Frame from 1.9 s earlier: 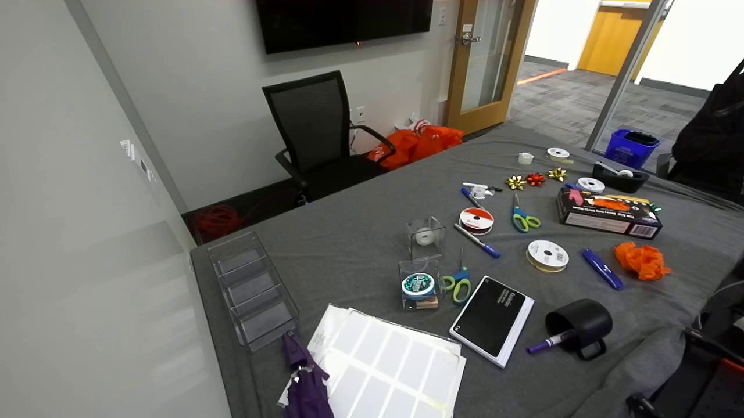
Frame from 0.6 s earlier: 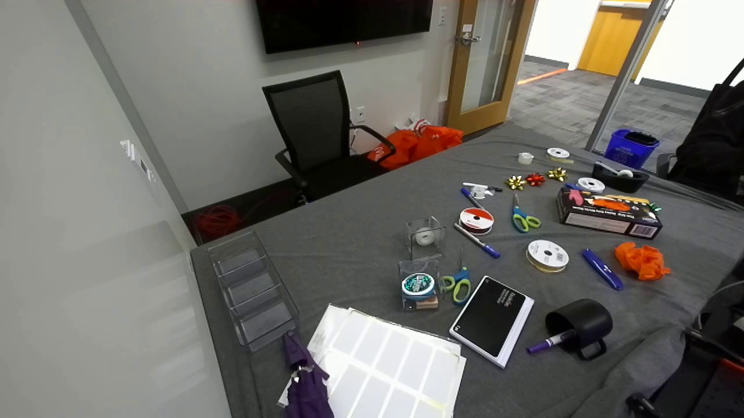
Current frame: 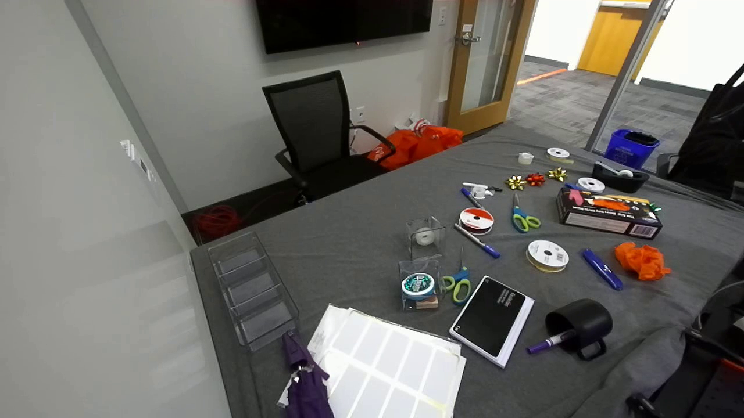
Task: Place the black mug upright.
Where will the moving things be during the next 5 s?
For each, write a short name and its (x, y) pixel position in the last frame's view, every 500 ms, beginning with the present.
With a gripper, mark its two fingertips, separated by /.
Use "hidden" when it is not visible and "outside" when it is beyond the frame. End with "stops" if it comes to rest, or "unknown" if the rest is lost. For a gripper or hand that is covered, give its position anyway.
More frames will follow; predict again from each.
gripper: outside/(742, 198) outside/(730, 213) (731, 233)/(687, 254) (738, 224)/(681, 251) (741, 225)/(681, 251) (720, 254)/(651, 273) (683, 267)/(618, 284) (643, 278)/(587, 292) (587, 294)/(539, 306) (565, 281)/(522, 292) (565, 281)/(522, 291)

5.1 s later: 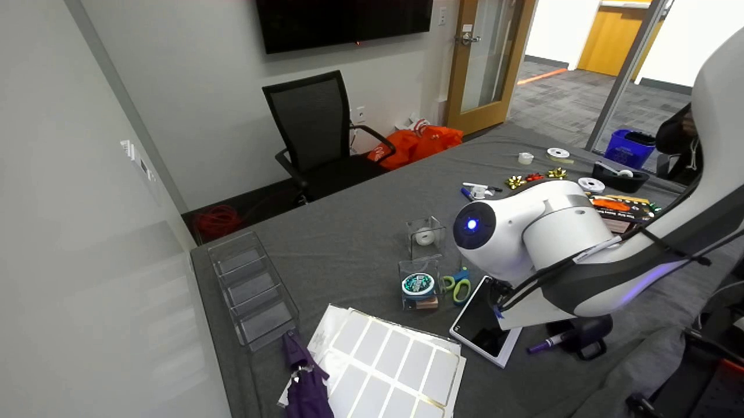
black mug: (580, 325) (580, 325) (580, 325) (581, 325) (582, 324) (582, 320) (576, 316) (554, 309) (533, 308) (512, 308) (500, 309)
purple marker: (558, 339) (558, 339) (558, 339) (558, 339) (558, 339) (554, 343) (554, 348) (564, 381) stops
gripper: (565, 281)/(522, 292) (566, 294)/(525, 310) (583, 308)/(544, 329) (606, 307)/(571, 327) (603, 312)/(588, 321) (600, 309)/(597, 311) (595, 304)/(593, 306) (573, 297)/(570, 299) (527, 297)/(524, 298) (520, 296)/(518, 297) (528, 296)/(513, 296)

